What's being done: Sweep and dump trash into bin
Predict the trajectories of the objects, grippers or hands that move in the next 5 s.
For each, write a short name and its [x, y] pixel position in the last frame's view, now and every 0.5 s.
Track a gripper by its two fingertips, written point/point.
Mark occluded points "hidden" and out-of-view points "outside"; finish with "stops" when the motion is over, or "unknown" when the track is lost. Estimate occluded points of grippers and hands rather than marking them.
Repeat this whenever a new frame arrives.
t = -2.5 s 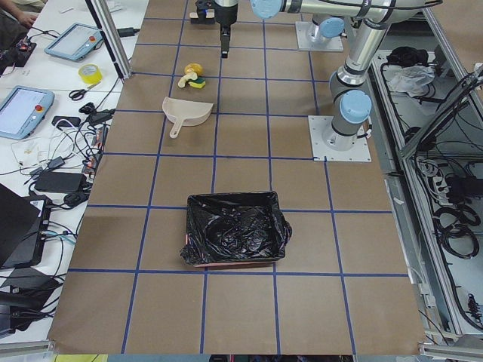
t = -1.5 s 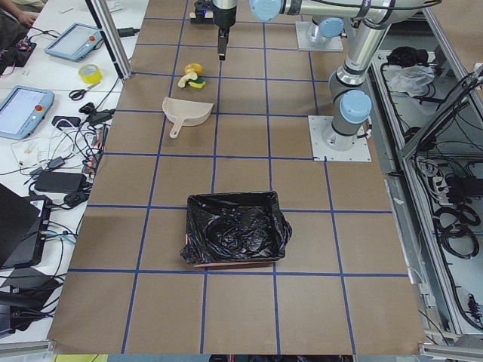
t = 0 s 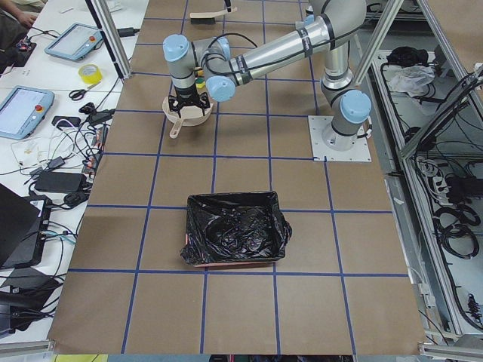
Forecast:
beige hand brush with black bristles: [209, 17] [209, 17] [209, 17] [209, 17] [209, 17] [209, 17] [208, 17] [207, 22] [208, 34] [209, 48] [210, 61]
robot's left gripper: [182, 116]/[203, 114] [172, 123]/[193, 124] [168, 124]/[187, 126] [169, 129]/[188, 129] [170, 131]/[188, 131] [174, 132]/[185, 132] [174, 131]/[181, 131] stops
robot's right gripper: [228, 12]/[227, 4] [230, 14]/[228, 7] [231, 15]/[229, 9] [232, 16]/[230, 10] [233, 16]/[232, 12] [233, 15]/[232, 13] [233, 14]/[232, 11] [232, 20]/[232, 17] [230, 37]/[230, 33] [233, 55]/[234, 52] [235, 65]/[236, 61]

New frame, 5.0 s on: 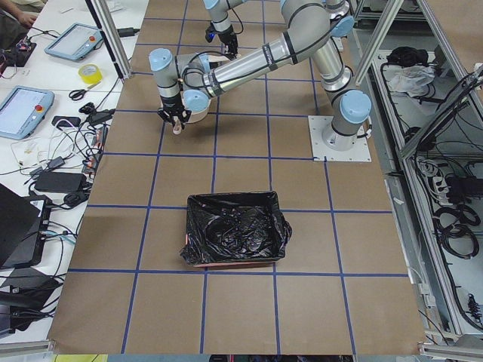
beige dustpan: [185, 110] [185, 110] [185, 110] [185, 110] [185, 110] [185, 110] [185, 110] [184, 109] [184, 108] [185, 111] [190, 119]
beige hand brush with black bristles: [210, 60] [208, 66] [206, 71] [204, 77] [202, 85] [202, 92] [204, 93] [200, 75] [197, 56] [197, 37] [202, 18]
orange bread roll: hidden hidden hidden hidden hidden hidden hidden hidden hidden [185, 104] [189, 113]
robot's right gripper: [235, 64]/[237, 61] [231, 70]/[233, 67] [232, 76]/[234, 73] [233, 83]/[234, 79] [232, 91]/[233, 87] [232, 94]/[233, 90] [233, 97]/[233, 93] [230, 90]/[231, 87] [225, 67]/[226, 64] [223, 33]/[224, 30] [229, 14]/[229, 11]

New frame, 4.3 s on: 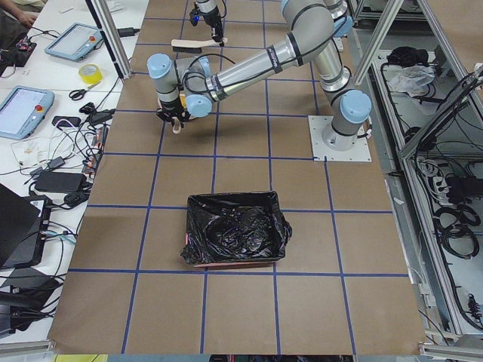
beige dustpan: [183, 108] [188, 115] [193, 124] [207, 146] [222, 169] [233, 200] [240, 230] [241, 234] [241, 235] [240, 233] [239, 230]
beige hand brush with black bristles: [195, 45] [200, 27] [205, 10] [206, 11] [208, 13] [209, 14] stops
yellow and green sponge: hidden hidden hidden hidden [239, 176] [243, 200] [248, 233] [247, 241] [245, 240] [243, 232] [242, 223]
orange bread roll: [183, 100] [187, 109] [192, 119] [205, 143] [219, 167] [228, 198] [234, 228] [234, 233] [239, 232] [249, 226] [259, 221]
pale curved pastry piece: hidden hidden hidden hidden hidden hidden hidden [235, 209] [238, 209] [243, 210] [248, 211]
robot's left gripper: [175, 127]/[182, 127] [176, 133]/[184, 133] [180, 147]/[188, 147] [190, 166]/[199, 166] [200, 195]/[210, 197] [205, 227]/[215, 232] [203, 257]/[212, 263] [200, 259]/[208, 267] [189, 250]/[195, 258] [187, 243]/[194, 251] [193, 230]/[199, 238]
robot's right gripper: [222, 49]/[223, 45] [227, 21]/[227, 18] [230, 8]/[230, 5] [231, 9]/[231, 6] [232, 11]/[232, 9] [232, 12]/[232, 9] [232, 13]/[232, 10] [232, 14]/[232, 10] [231, 14]/[232, 10] [226, 9]/[227, 2] outside

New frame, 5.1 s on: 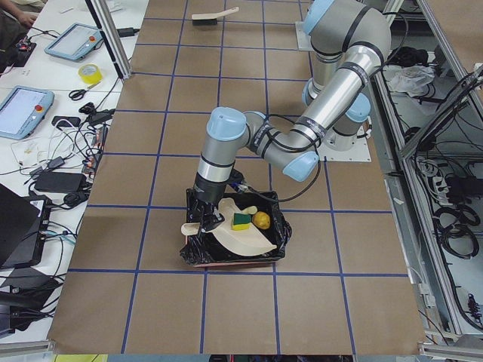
beige dustpan: [239, 230] [237, 230] [236, 226] [238, 220] [240, 214] [238, 208] [230, 188] [215, 150] [201, 113] [187, 95] [181, 99]
yellow and green sponge: [241, 222] [241, 222] [242, 219] [246, 227] [248, 234] stops
orange bread roll: [261, 220] [258, 231] stops
robot's left gripper: [194, 228]/[201, 236] [192, 223]/[198, 230] [197, 213]/[204, 220] [207, 200]/[214, 206] [213, 192]/[220, 198] [208, 190]/[215, 197] [199, 177]/[207, 185] [192, 148]/[200, 154] [185, 121]/[193, 124] [178, 119]/[186, 120] [172, 123]/[180, 123]

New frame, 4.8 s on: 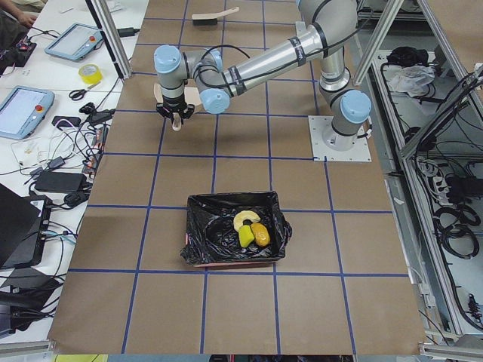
beige dustpan: [180, 98] [183, 102] [186, 105] [188, 109] stops
robot's left gripper: [172, 123]/[180, 123] [175, 123]/[182, 123] [177, 125]/[184, 125] [177, 125]/[185, 125] [173, 121]/[188, 121] [175, 98]/[191, 97] [191, 71]/[208, 68] [216, 60]/[233, 52] [225, 60]/[238, 46] [227, 59]/[232, 43] [230, 57]/[233, 42]

